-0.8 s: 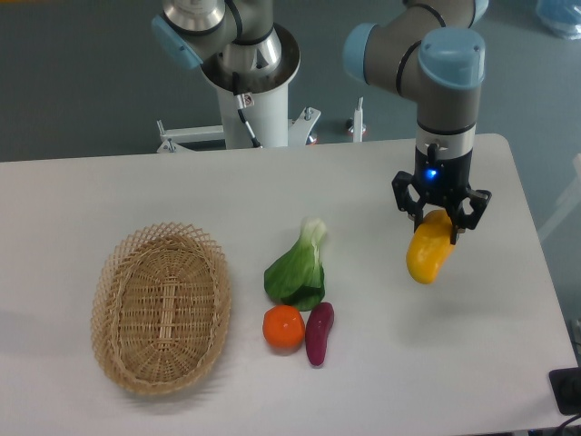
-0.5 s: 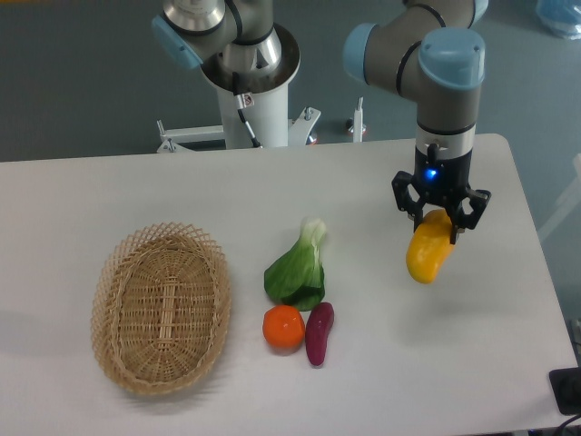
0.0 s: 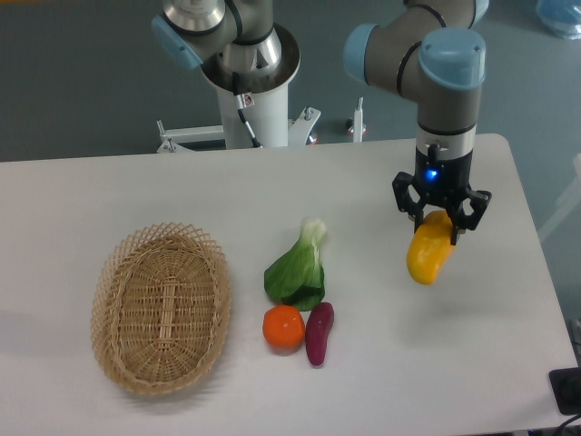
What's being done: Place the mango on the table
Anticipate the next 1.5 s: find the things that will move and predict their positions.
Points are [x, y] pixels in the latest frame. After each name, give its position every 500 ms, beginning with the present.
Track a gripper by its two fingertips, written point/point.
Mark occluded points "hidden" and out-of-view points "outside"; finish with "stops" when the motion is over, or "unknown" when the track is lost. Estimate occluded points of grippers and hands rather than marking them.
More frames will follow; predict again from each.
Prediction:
yellow mango: [429, 247] [424, 267] [411, 284] [399, 302]
black gripper: [418, 229]/[455, 241] [413, 250]/[448, 261] [396, 261]/[437, 276] [379, 272]/[427, 292]

